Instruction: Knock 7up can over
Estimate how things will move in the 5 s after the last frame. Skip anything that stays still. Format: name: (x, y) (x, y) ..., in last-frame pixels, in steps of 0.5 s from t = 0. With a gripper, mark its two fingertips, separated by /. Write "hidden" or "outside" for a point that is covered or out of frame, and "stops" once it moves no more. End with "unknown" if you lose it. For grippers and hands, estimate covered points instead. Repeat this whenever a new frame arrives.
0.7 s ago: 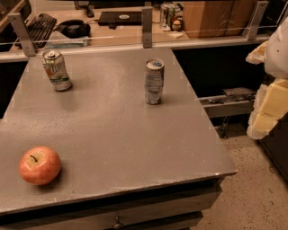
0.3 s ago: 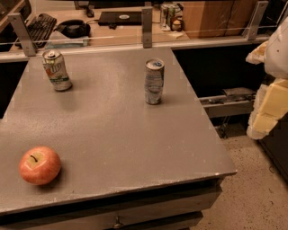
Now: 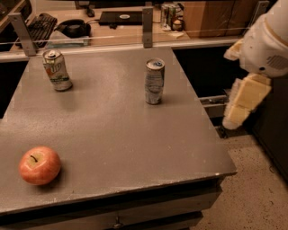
7up can: (57, 71) (57, 71) (57, 71) (57, 71) (57, 71) (57, 71) (57, 71) (57, 71) (56, 71) (56, 70) (57, 62)
robot gripper: (228, 125)/(226, 55) (175, 102)/(176, 40) (135, 91)/(137, 35) (101, 87)/(106, 37) (69, 87)/(80, 43) (58, 88)/(70, 46) (47, 90)/(59, 49) (46, 92)/(59, 50) (45, 85)/(56, 53) (45, 76)/(53, 55) (48, 68)/(54, 49)

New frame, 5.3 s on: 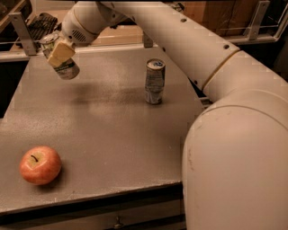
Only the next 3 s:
7up can: (59, 57) (75, 70) (91, 83) (98, 94) (102, 100) (100, 103) (98, 106)
robot gripper: (50, 62)/(56, 43) (67, 76)/(72, 57) (84, 90)/(88, 72) (91, 102)/(94, 83) (95, 109)/(99, 90) (95, 107)/(100, 79) (95, 105)/(102, 68)

